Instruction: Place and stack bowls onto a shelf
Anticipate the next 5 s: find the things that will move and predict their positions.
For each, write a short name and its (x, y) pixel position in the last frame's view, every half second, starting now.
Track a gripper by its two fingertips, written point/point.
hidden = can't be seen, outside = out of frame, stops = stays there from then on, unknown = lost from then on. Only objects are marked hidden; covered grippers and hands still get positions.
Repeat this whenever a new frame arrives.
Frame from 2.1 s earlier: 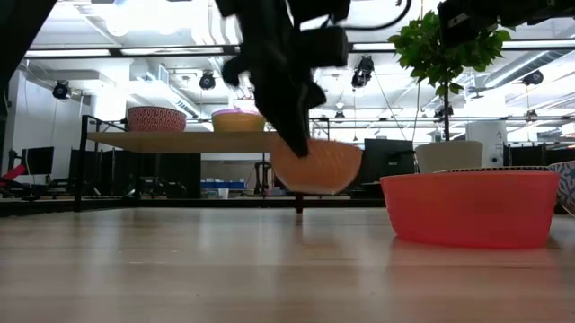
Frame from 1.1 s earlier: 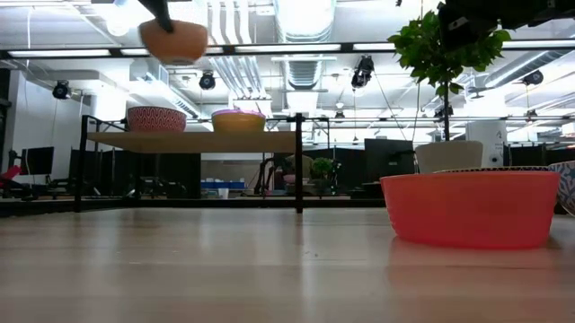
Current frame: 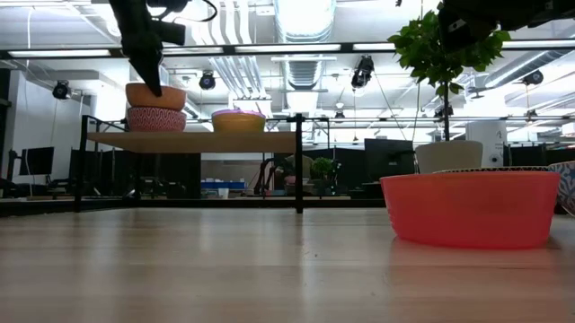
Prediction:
robot's left gripper: (159, 95)/(159, 95) (160, 97)/(160, 97) (164, 94)/(164, 94) (182, 63)/(183, 62) (182, 88)/(183, 88) (179, 94)/(180, 94) (171, 90)/(172, 90) (159, 93)/(160, 93) (164, 78)/(164, 77) (172, 43)/(172, 41) (185, 32)/(184, 28)
robot's right gripper: outside (440, 0)/(440, 0) (440, 0)/(440, 0) (440, 0)/(440, 1) (440, 1)/(440, 1) (440, 1)/(440, 1) (440, 1)/(440, 1) (440, 1)/(440, 1) (429, 13)/(429, 13) (387, 42)/(387, 42) (417, 93)/(417, 93)

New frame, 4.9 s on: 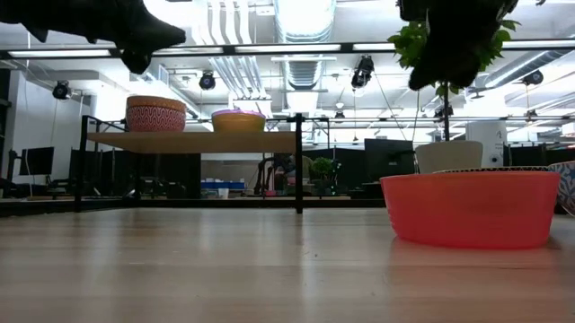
translucent yellow bowl: hidden hidden hidden hidden hidden hidden hidden hidden (234, 70) (232, 85) (232, 104)
robot's left gripper: (184, 37)/(183, 34) (185, 36)/(183, 32) (134, 92)/(132, 88) outside outside outside outside (101, 13)/(101, 13) (207, 42)/(207, 42) (219, 83)/(219, 83) (223, 84)/(223, 84)
robot's right gripper: (405, 87)/(405, 87) (419, 99)/(419, 99) (419, 113)/(419, 113) (408, 112)/(408, 112) (392, 107)/(392, 107) (388, 104)/(388, 104) (383, 101)/(383, 101) (390, 130)/(390, 130) (396, 139)/(396, 139) (396, 126)/(396, 126) (395, 125)/(395, 125)

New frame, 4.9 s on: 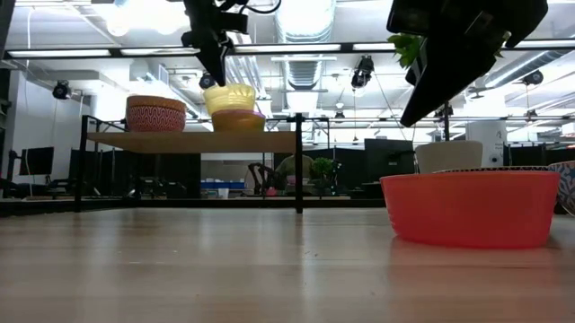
translucent yellow bowl: (230, 100) (238, 116) stops
dark blue patterned bowl: (493, 199) (493, 199) (493, 199) (493, 199) (493, 199) (493, 199) (464, 201) (367, 127) (327, 60) (329, 60) (331, 76)
robot's left gripper: (222, 84)/(222, 84) (226, 83)/(225, 83) (238, 71)/(236, 69) (232, 38)/(231, 36) (239, 36)/(238, 34) (251, 46)/(250, 44) (252, 46)/(251, 44) (258, 30)/(256, 26) (273, 10)/outside (288, 46)/(265, 34) (275, 33)/(275, 33)
robot's right gripper: (395, 125)/(395, 125) (394, 125)/(394, 125) (395, 130)/(395, 131) (392, 122)/(392, 122) (441, 129)/(445, 133) (428, 168)/(439, 171) (425, 190)/(426, 190) (360, 104)/(360, 104) (340, 26)/(339, 27) (347, 10)/(346, 11) (341, 11)/(334, 20)

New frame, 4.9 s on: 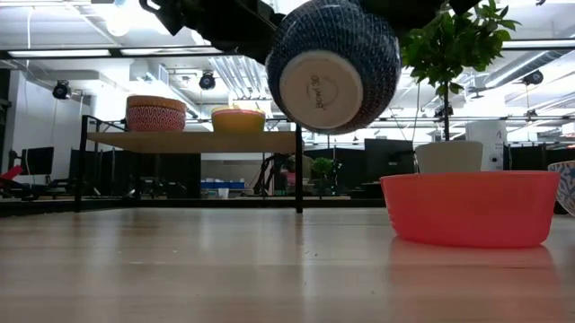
dark blue patterned bowl: (333, 66) (320, 116) (307, 167) (299, 196) (299, 196) (299, 196) (303, 189) (276, 123) (210, 61) (167, 66) (158, 88)
red plastic bowl: (470, 209) (489, 210) (509, 211) (519, 212) stops
robot's left gripper: (275, 35)/(275, 35) (264, 45)/(263, 45) (228, 85)/(228, 85) (245, 164)/(245, 163) (236, 120)/(225, 115) (261, 166)/(222, 159) (254, 189)/(231, 182) (238, 110)/(238, 110) (189, 32)/(189, 32) (158, 64)/(158, 64) (160, 81)/(160, 80)
robot's right gripper: (344, 12)/(341, 17) (328, 78)/(328, 78) (322, 93)/(322, 93) (330, 90)/(329, 90) (339, 95)/(339, 95) (405, 39)/(405, 39) (415, 19)/(415, 19) (407, 20)/(407, 20) outside outside outside

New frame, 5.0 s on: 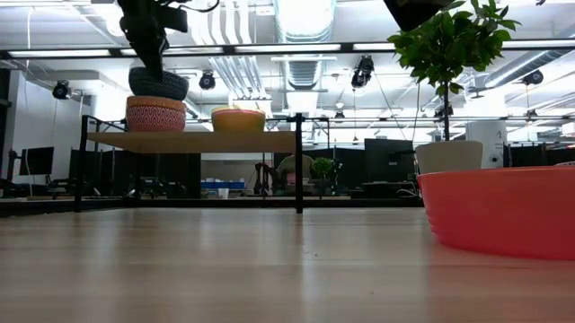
dark blue patterned bowl: (158, 88) (157, 92) (156, 97) stops
robot's left gripper: (160, 81)/(160, 80) (160, 84)/(160, 84) (162, 70)/(161, 70) (181, 57)/(182, 56) (175, 89)/(176, 89) (184, 46)/(184, 45) outside outside stops
robot's right gripper: outside outside (370, 5)/(370, 5) outside outside (340, 2)/(340, 2) (377, 42)/(377, 42) (398, 118)/(397, 120) (451, 169)/(432, 174) (440, 196)/(418, 193) (416, 196)/(396, 194)

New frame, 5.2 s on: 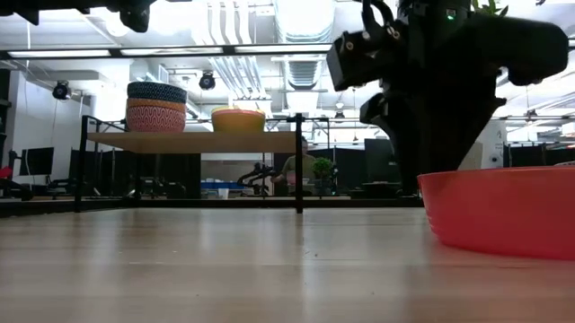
red plastic bowl: (519, 212) (349, 146) (250, 49) (243, 73) (241, 103) (239, 112) stops
robot's right gripper: (415, 198)/(397, 196) (335, 151)/(335, 151) (268, 52)/(268, 52) (263, 77)/(263, 77) (265, 86)/(266, 87) (254, 71)/(259, 75) (240, 85)/(240, 85) (238, 91)/(238, 91) (238, 86)/(238, 87) (235, 64)/(235, 64) (260, 56)/(260, 56)

